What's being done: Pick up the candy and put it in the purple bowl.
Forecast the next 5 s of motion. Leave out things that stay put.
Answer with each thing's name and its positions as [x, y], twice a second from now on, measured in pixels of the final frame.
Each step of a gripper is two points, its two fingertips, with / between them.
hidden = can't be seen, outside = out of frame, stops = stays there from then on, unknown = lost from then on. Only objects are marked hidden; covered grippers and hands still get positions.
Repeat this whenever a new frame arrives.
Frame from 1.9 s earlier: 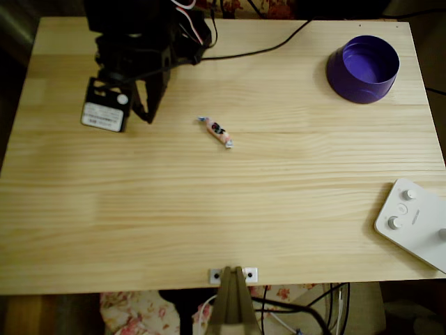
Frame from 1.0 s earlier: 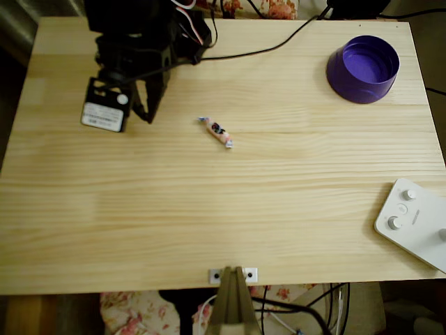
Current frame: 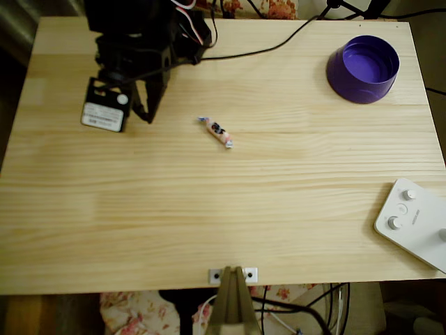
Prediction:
gripper: [150, 123]/[149, 123] [150, 123]/[150, 123] [147, 123]/[146, 122] [147, 123]/[146, 122] [150, 123]/[150, 123] [150, 123]/[149, 123] [147, 125]/[147, 125] [148, 126]/[147, 126] [175, 126]/[175, 126] [197, 108]/[190, 113] [212, 117]/[202, 125]

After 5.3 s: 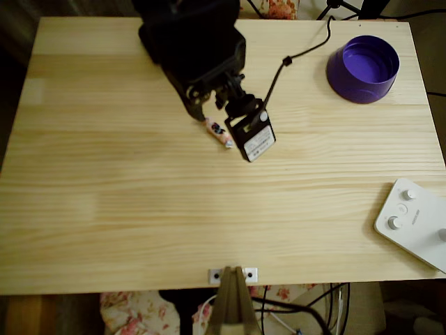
pink wrapped candy: [217, 131] [217, 131] [217, 131] [217, 131] [217, 131] [217, 131] [217, 131] [216, 126] [264, 94] [321, 59] [359, 36]
gripper: [218, 110]/[204, 118] [222, 110]/[207, 116] [231, 114]/[211, 125] [227, 116]/[206, 127] [224, 122]/[204, 133] [224, 127]/[205, 137] [221, 131]/[214, 135] [217, 125]/[209, 129] [253, 107]/[244, 112] [324, 51]/[319, 60] [374, 31]/[370, 41]

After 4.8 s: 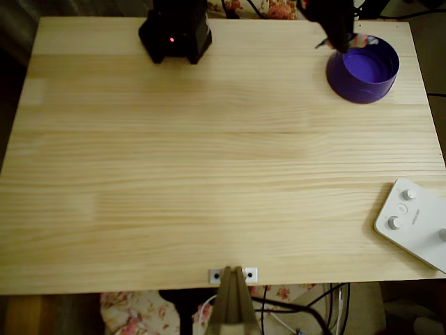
pink wrapped candy: [348, 42] [375, 28] [389, 28] [393, 36] [372, 62] [364, 72] stops
gripper: [351, 41]/[347, 51] [388, 19]/[386, 29] [399, 25]/[397, 35] [407, 27]/[406, 37] [406, 27]/[405, 53] [378, 64]/[378, 65] [302, 110]/[301, 110] [195, 135]/[194, 135] [157, 132]/[157, 132] [159, 128]/[159, 128] [159, 128]/[158, 128]

